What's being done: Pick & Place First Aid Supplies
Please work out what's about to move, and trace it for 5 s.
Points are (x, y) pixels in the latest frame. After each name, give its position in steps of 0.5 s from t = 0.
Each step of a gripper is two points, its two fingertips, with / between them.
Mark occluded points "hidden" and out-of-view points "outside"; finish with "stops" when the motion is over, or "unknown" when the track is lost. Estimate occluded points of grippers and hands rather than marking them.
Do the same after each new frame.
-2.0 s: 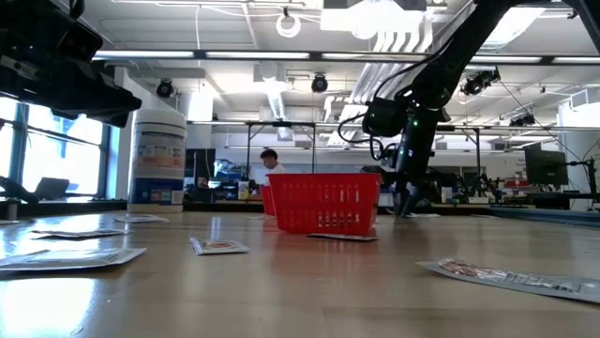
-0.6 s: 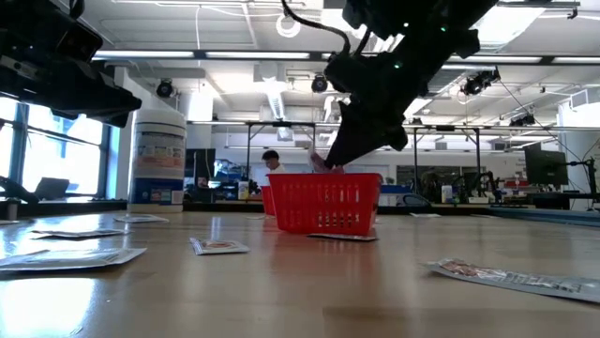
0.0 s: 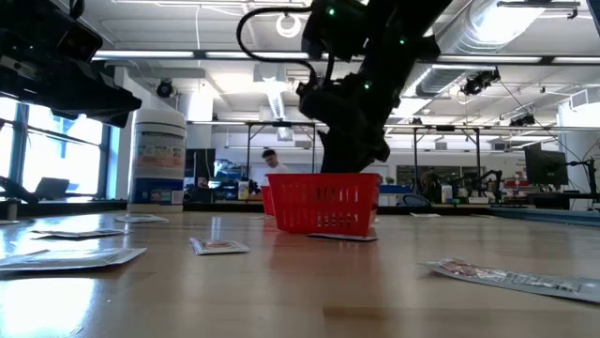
red plastic basket: (323, 204) (333, 204) stops
robot's right gripper: (322, 198)/(323, 198) (333, 215)/(336, 214) (323, 196)/(331, 198) (379, 147)/(386, 145) (395, 188)/(406, 186) (403, 200)/(414, 200) (405, 211)/(420, 211) (414, 218)/(424, 218) (418, 219)/(422, 219) (416, 216)/(417, 216) (411, 214)/(416, 214)

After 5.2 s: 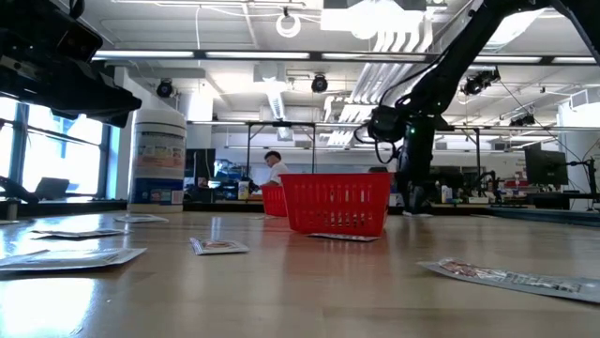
flat white packet: (417, 214) (417, 214) (416, 213) (400, 212) (369, 160) (348, 183) (328, 206) hidden hidden hidden hidden
robot's right gripper: (407, 211)/(413, 211) (402, 211)/(407, 212) (404, 217)/(405, 217) (395, 210)/(395, 210) (365, 174)/(365, 174) (329, 138)/(329, 138) (323, 177)/(326, 178) (251, 85)/(257, 93) (33, 64)/(62, 88) outside/(50, 229) (11, 277)/(58, 260)

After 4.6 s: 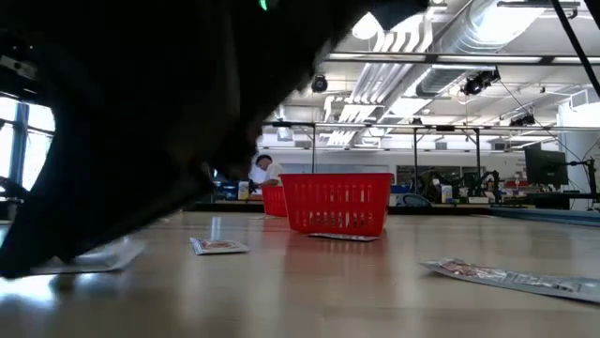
square white wipe packet: (69, 259) (70, 255) (67, 255) (68, 254) (94, 250) (132, 244) (128, 245) (124, 245) (133, 242) stops
robot's right gripper: (11, 269)/(62, 257) outside/(40, 242) (65, 307)/(97, 288) (73, 306)/(97, 292) (99, 272)/(117, 263) (93, 158)/(119, 161) (112, 212)/(136, 208) (112, 258)/(136, 249) (147, 267)/(159, 260) (159, 264)/(160, 263) (127, 225)/(135, 223)

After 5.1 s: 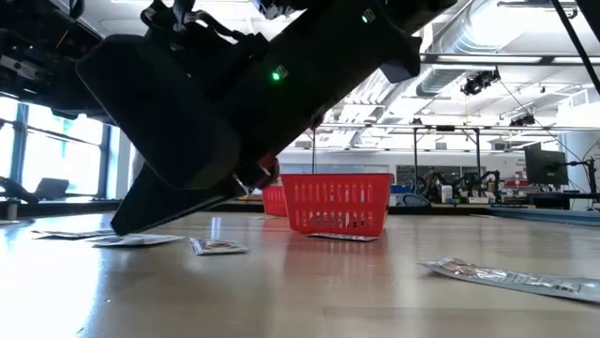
square white wipe packet: (134, 240) (134, 236) (119, 236) (144, 192) (182, 137) (320, 136) (333, 202) hidden hidden hidden hidden
robot's right gripper: (120, 229)/(132, 227) (144, 255)/(157, 249) (162, 294)/(162, 294) (157, 231)/(157, 231) (182, 116)/(182, 116) (319, 118)/(319, 118) (331, 183)/(331, 183) (315, 165)/(321, 163) (219, 53)/(229, 64) (187, 150)/(199, 155) (161, 158)/(170, 164)

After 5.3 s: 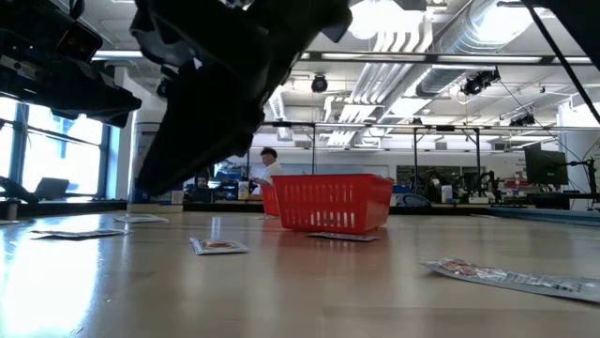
small red-printed ointment sachet: (218, 246) (218, 246) (217, 246) (220, 247) (221, 246) (221, 245) (221, 244) (221, 240) (221, 237) (221, 235) (235, 239)
robot's right gripper: (146, 190)/(154, 193) (195, 228)/(196, 227) (201, 268)/(199, 264) (192, 232)/(192, 231) (192, 216)/(192, 216) (208, 243)/(206, 241) (211, 236)/(209, 234) (216, 249)/(214, 247) (225, 261)/(225, 260) (224, 256)/(224, 256) (221, 221)/(221, 221)

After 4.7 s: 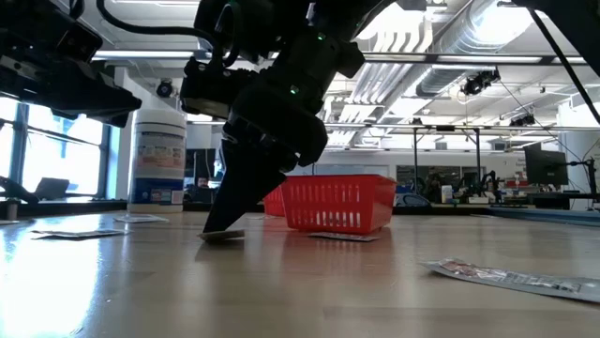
small red-printed ointment sachet: (221, 235) (245, 242) (341, 244) (357, 248) (373, 252) (380, 253) (380, 253) (381, 254) (377, 247) (345, 241) (309, 195)
robot's right gripper: (218, 243)/(218, 243) (237, 229)/(237, 229) (316, 237)/(316, 237) (354, 243)/(354, 243) (359, 242)/(354, 242) (347, 215)/(339, 216) (348, 218)/(339, 219) (361, 246)/(351, 246) (360, 256)/(357, 256) (327, 219)/(327, 219) (251, 119)/(251, 119)

